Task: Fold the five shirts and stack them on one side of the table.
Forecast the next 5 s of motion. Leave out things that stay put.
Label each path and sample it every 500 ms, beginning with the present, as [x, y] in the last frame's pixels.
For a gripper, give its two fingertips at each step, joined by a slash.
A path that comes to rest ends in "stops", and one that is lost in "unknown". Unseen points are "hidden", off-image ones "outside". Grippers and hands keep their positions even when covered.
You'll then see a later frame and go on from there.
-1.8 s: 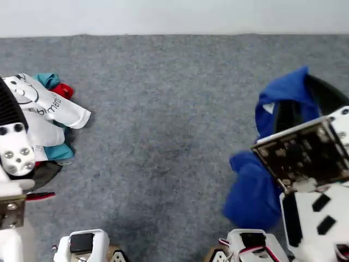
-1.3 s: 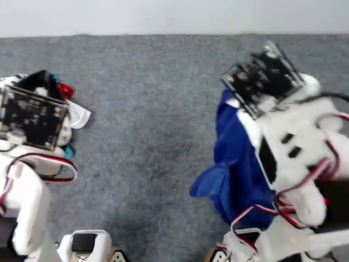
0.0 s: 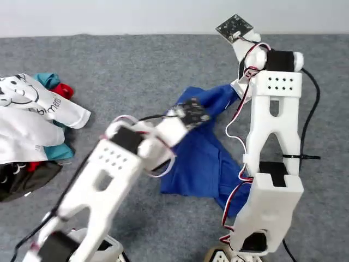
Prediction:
blue T-shirt: [206, 150] [206, 150] [206, 150] [206, 149] [207, 148] [208, 143] stops
left gripper: [176, 143]/[162, 131] [192, 160]/[181, 144] [203, 170]/[193, 155] [203, 170]/[197, 160] [201, 164]/[197, 159] [188, 148]/[184, 144] [180, 153]/[172, 136] [181, 165]/[174, 149] [180, 162]/[173, 148] [178, 159]/[173, 150] [176, 158]/[173, 153]
right gripper: [240, 91]/[244, 87] [243, 92]/[246, 88] [245, 92]/[249, 88] [248, 91]/[251, 88] [251, 91]/[255, 88] [259, 92]/[263, 88] [260, 92]/[263, 88] [259, 94]/[263, 90] stops

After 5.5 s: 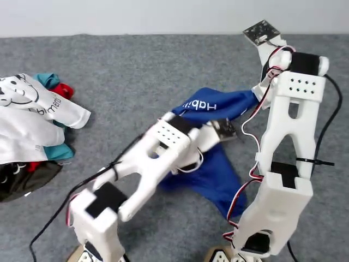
blue T-shirt: [207, 142] [188, 136] [178, 139] [170, 144] [162, 150] [183, 156] [186, 145] [188, 130] [190, 148] [191, 158] [191, 161]
left gripper: [174, 154]/[172, 150] [133, 93]/[128, 89] [93, 77]/[88, 70] [54, 73]/[48, 62] [15, 68]/[9, 55] [112, 61]/[105, 55] [135, 55]/[129, 49] [140, 39]/[135, 33] [140, 84]/[136, 79] [142, 130]/[139, 125] [143, 163]/[140, 159]
right gripper: [258, 96]/[262, 92] [278, 81]/[284, 77] [296, 95]/[303, 91] [313, 117]/[322, 112] [330, 138]/[341, 133] [275, 128]/[280, 124] [270, 110]/[275, 106] [270, 87]/[275, 82] [271, 117]/[275, 112] [272, 140]/[275, 136] [273, 153]/[277, 148]

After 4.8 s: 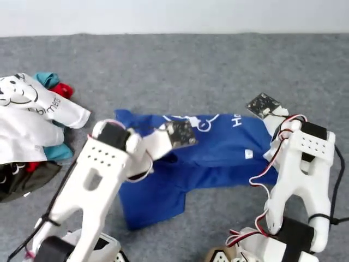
left gripper: [145, 157]/[141, 153] [141, 172]/[137, 168] [141, 172]/[129, 161] [137, 153]/[119, 142] [131, 146]/[113, 136] [124, 145]/[107, 136] [89, 148]/[71, 142] [49, 159]/[31, 158] [23, 175]/[6, 179] [16, 180]/[1, 185] [16, 180]/[1, 185]
right gripper: [272, 152]/[276, 147] [274, 154]/[278, 150] [274, 155]/[286, 146] [264, 143]/[279, 135] [259, 141]/[275, 136] [264, 135]/[280, 130] [242, 140]/[257, 131] [200, 159]/[213, 146] [155, 194]/[162, 178] [141, 220]/[144, 203] [139, 213]/[141, 205]

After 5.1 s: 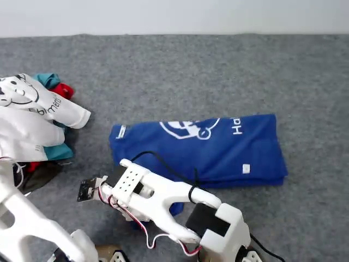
blue T-shirt: [190, 162] [191, 160] [198, 152] [198, 152] [198, 152] [198, 152] [198, 152] [198, 152] [198, 152] [198, 152] [189, 152]
left gripper: [16, 180]/[1, 185] [16, 180]/[1, 185] [16, 180]/[1, 185] [16, 180]/[1, 185] [16, 180]/[1, 185] [16, 180]/[1, 185] [16, 180]/[1, 185] [18, 179]/[2, 183] [26, 171]/[8, 174] stops
right gripper: [139, 211]/[141, 205] [139, 195]/[141, 190] [148, 152]/[150, 147] [152, 137]/[155, 130] [149, 142]/[156, 131] [152, 138]/[161, 126] [203, 139]/[215, 127] [250, 144]/[264, 132] [258, 153]/[276, 144] [260, 153]/[266, 149] [241, 139]/[246, 135]

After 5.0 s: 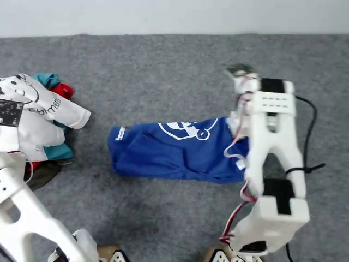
blue T-shirt: [189, 152] [164, 151] [160, 150] [156, 149] [154, 148] [154, 149] [153, 150] stops
left gripper: [27, 170]/[9, 173] [26, 170]/[8, 174] [26, 170]/[8, 174] [26, 170]/[8, 174] [26, 170]/[8, 174] [26, 170]/[8, 174] [23, 173]/[5, 177] [17, 180]/[1, 184] [13, 184]/[0, 189] [10, 188]/[0, 194] [10, 188]/[0, 194]
right gripper: [241, 139]/[246, 135] [181, 134]/[185, 130] [168, 136]/[174, 130] [155, 138]/[164, 129] [147, 148]/[155, 139] [142, 152]/[148, 145] [136, 154]/[140, 147] [126, 169]/[132, 160] [123, 161]/[130, 148] [120, 163]/[127, 149] [144, 158]/[156, 147]

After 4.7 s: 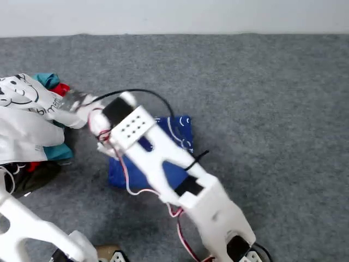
blue T-shirt: [152, 152] [152, 152] [153, 150] [155, 149] [191, 149] [207, 138] [209, 135] stops
left gripper: [10, 188]/[0, 194] [10, 188]/[0, 194] [10, 188]/[0, 194] [10, 188]/[0, 194] [10, 188]/[0, 194] [10, 188]/[0, 194] [10, 188]/[0, 194] [10, 188]/[0, 194] [10, 188]/[0, 194] [16, 179]/[1, 183] [18, 176]/[2, 180]
right gripper: [121, 153]/[128, 139] [160, 162]/[174, 152] [165, 166]/[179, 155] [171, 164]/[178, 157] [214, 151]/[219, 146] [231, 132]/[236, 126] [223, 128]/[236, 120] [215, 169]/[230, 161] [211, 159]/[228, 153] [209, 133]/[226, 136] [212, 131]/[227, 139]

